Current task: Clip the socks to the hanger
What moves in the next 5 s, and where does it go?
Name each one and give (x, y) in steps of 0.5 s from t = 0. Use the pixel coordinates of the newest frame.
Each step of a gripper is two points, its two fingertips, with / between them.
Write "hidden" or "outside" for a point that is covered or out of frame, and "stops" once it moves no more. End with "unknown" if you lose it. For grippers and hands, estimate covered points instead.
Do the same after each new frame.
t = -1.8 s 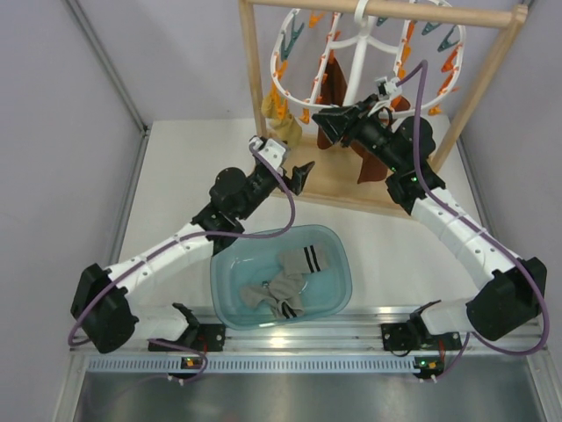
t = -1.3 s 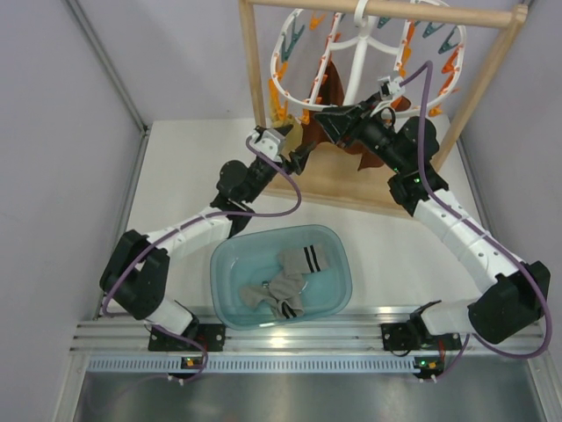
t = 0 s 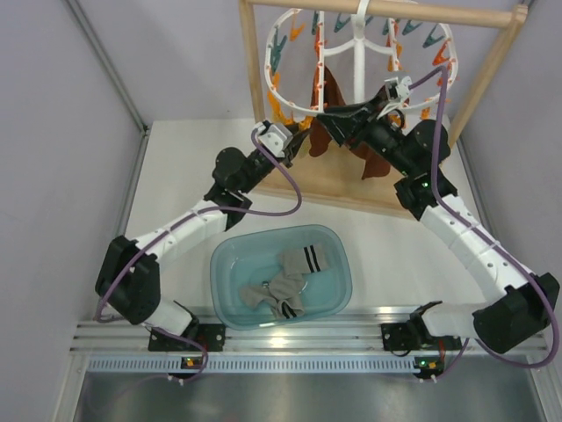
grey sock with black stripes: (297, 268) (297, 268) (297, 268) (297, 268) (297, 268) (297, 268) (297, 268) (297, 268) (296, 267) (302, 257) (307, 227)
white round clip hanger: (361, 56) (363, 63) (351, 60) (348, 59) (351, 59) stops
robot's left gripper: (307, 124)/(310, 127) (307, 126)/(311, 130) (306, 129)/(309, 133) (305, 130)/(308, 134) (303, 129)/(306, 133) (295, 150)/(303, 166) (303, 244)/(301, 265) (314, 257)/(316, 273) (316, 257)/(317, 264) (320, 241)/(320, 241) (309, 199)/(309, 199)
robot's right gripper: (318, 114)/(325, 108) (314, 132)/(324, 120) (299, 135)/(312, 124) (296, 131)/(308, 124) (300, 122)/(301, 122) stops

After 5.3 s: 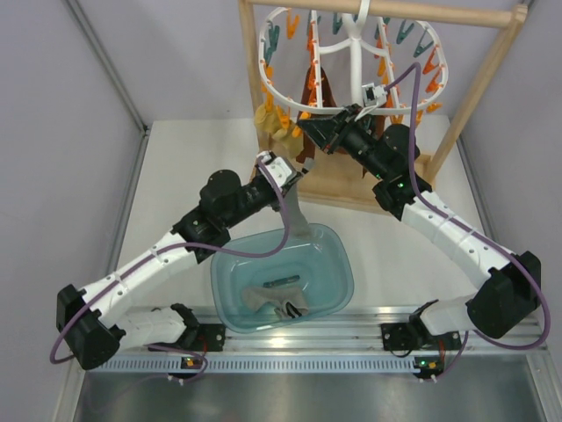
grey sock with black stripes: (297, 200) (295, 186) (294, 181) (294, 180) (286, 180) (290, 183) (286, 180) (289, 177) (291, 175) (296, 174) (307, 175)
robot's left gripper: (301, 174)/(301, 174) (296, 157)/(296, 157) (292, 146)/(292, 146) (294, 145)/(294, 145) (288, 149)/(288, 149) (287, 155)/(287, 155) (286, 150)/(286, 150) (286, 146)/(286, 146) (288, 139)/(288, 139) (289, 138)/(289, 138) (279, 149)/(291, 161)
robot's right gripper: (301, 120)/(302, 119) (301, 120)/(302, 119) (301, 120)/(303, 119) (301, 120)/(303, 119) (302, 119)/(304, 119) (302, 120)/(304, 119) (302, 120)/(304, 119) (302, 120)/(304, 119) (302, 120)/(304, 119) (297, 123)/(306, 119) (297, 133)/(310, 125)

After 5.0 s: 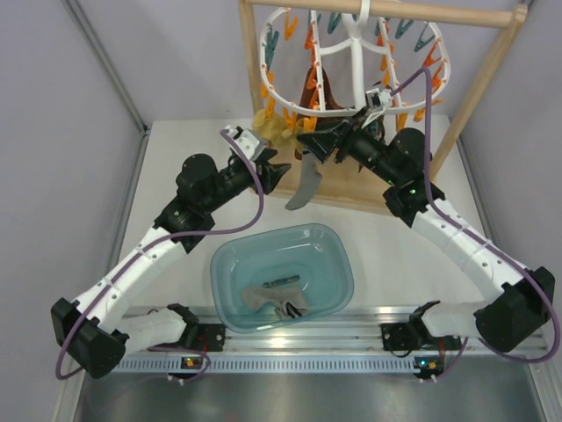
grey sock with black stripes: (307, 175) (311, 181) (314, 182) (318, 179) (328, 174) (321, 162) (323, 170) (292, 172) (302, 174) (312, 176) (315, 164)
white round clip hanger: (355, 59) (361, 63) (358, 65) (357, 66) (368, 63) (364, 62) (361, 62) (363, 60) stops
robot's left gripper: (277, 151)/(290, 163) (262, 164)/(282, 187) (297, 174)/(311, 201) (288, 179)/(305, 201) (286, 186)/(303, 210) (338, 165)/(353, 187) (327, 112)/(351, 127) (307, 111)/(329, 131) (317, 117)/(338, 138) (290, 115)/(312, 132) (272, 105)/(295, 117)
robot's right gripper: (298, 135)/(312, 126) (309, 167)/(327, 154) (333, 185)/(358, 157) (307, 181)/(321, 158) (365, 190)/(388, 161) (368, 157)/(392, 145) (394, 120)/(418, 115) (378, 104)/(400, 93) (367, 107)/(384, 98) (364, 108)/(379, 99) (417, 100)/(448, 90)

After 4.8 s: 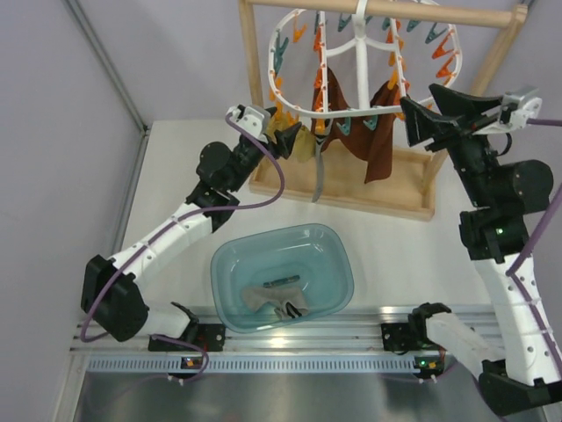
grey sock with black stripes: (320, 160) (305, 171) (315, 159) (309, 159) (304, 159) (304, 160) (304, 163) (300, 169) (297, 175) (298, 176) (302, 175)
white round clip hanger: (364, 58) (365, 57) (366, 57) (369, 61) (371, 63) (371, 63) (369, 63) (363, 64) (358, 64) (351, 64) (345, 63)
robot's left gripper: (277, 108)/(299, 122) (264, 96)/(287, 108) (264, 99)/(286, 111) (288, 138)/(306, 158) (318, 140)/(336, 157) (336, 121)/(352, 134) (337, 125)/(338, 126) (331, 127)/(334, 130) (327, 130)/(330, 133) (325, 137)/(328, 140) (324, 135)/(328, 139)
robot's right gripper: (402, 95)/(429, 83) (419, 121)/(445, 113) (403, 118)/(410, 114) (397, 118)/(403, 114) (394, 122)/(399, 118) (394, 124)/(400, 120) (395, 124)/(401, 119) (383, 156)/(406, 135) (357, 165)/(369, 145) (328, 147)/(343, 128) (319, 143)/(333, 125)

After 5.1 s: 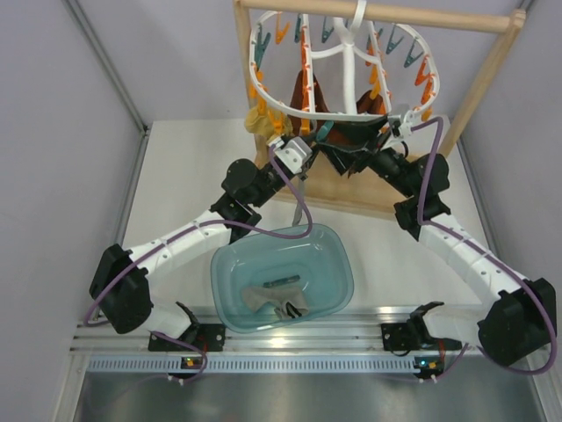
grey sock with black stripes: (301, 178) (301, 174) (302, 175) (301, 172) stops
white round clip hanger: (344, 62) (342, 62) (344, 63) (352, 68) stops
robot's left gripper: (324, 135)/(327, 138) (324, 135)/(328, 138) (325, 135)/(329, 139) (324, 132)/(328, 137) (306, 190)/(313, 212) (285, 264)/(280, 281) (287, 283)/(274, 304) (293, 302)/(290, 307) (313, 276)/(313, 276) (276, 286)/(276, 286) (292, 265)/(287, 280)
robot's right gripper: (319, 142)/(332, 124) (316, 136)/(331, 122) (318, 130)/(332, 119) (323, 117)/(324, 116) (327, 107)/(328, 106) stops

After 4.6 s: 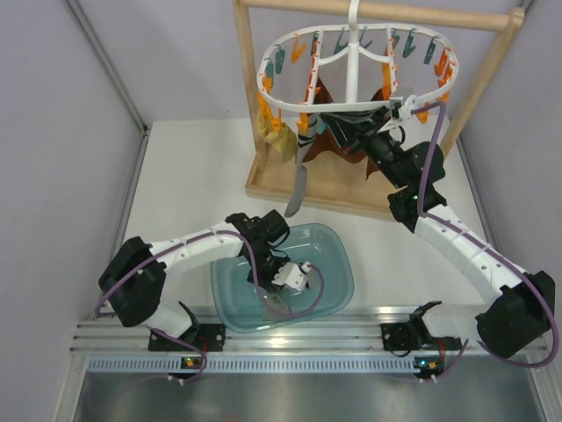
grey sock with black stripes: (283, 295) (284, 292) (291, 289) (302, 274) (314, 224) (314, 189) (311, 168) (313, 167) (313, 166) (316, 168) (323, 167)
robot's left gripper: (274, 286)/(270, 291) (299, 259)/(296, 275) (303, 261)/(304, 279) (310, 267)/(310, 267) (319, 211)/(319, 211) (313, 159)/(313, 159) (315, 144)/(315, 144) (317, 142)/(317, 142) (319, 138)/(319, 138) (319, 140)/(319, 140) (309, 148)/(324, 170)
robot's right gripper: (325, 110)/(327, 109) (325, 111)/(327, 109) (325, 111)/(327, 110) (326, 112)/(327, 111) (326, 112)/(327, 111) (326, 112)/(327, 111) (326, 113)/(327, 111) (326, 113)/(328, 112) (326, 114)/(328, 112) (318, 123)/(331, 114) (324, 133)/(346, 116)

